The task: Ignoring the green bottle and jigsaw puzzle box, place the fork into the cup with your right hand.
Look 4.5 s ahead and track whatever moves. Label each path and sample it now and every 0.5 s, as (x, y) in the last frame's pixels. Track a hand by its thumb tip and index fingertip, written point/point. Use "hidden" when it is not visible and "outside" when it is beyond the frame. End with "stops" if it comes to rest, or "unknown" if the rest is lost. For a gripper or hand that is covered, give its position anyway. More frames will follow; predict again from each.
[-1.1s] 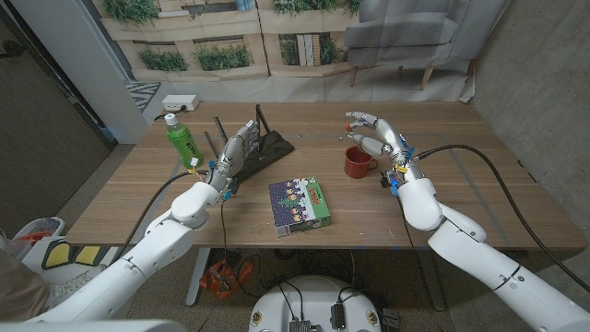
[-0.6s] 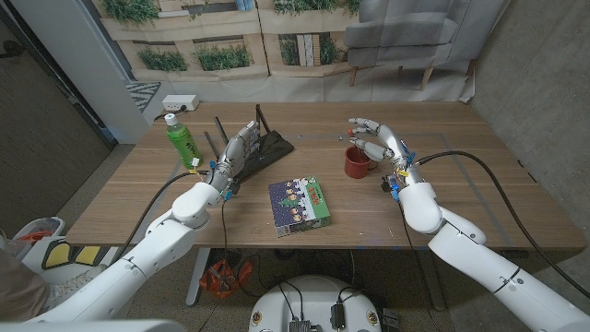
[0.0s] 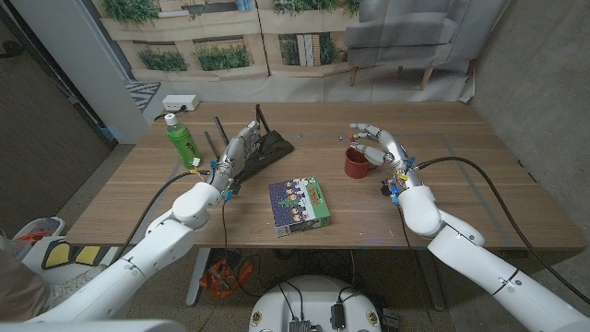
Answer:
right robot hand: (350, 145)/(350, 125) (348, 147)/(348, 128) (346, 148)/(345, 131) (345, 151)/(344, 132) (345, 152)/(343, 134) (344, 153)/(345, 133) (342, 153)/(345, 132) (340, 151)/(345, 130) (341, 143)/(345, 128) (343, 135)/(346, 125)

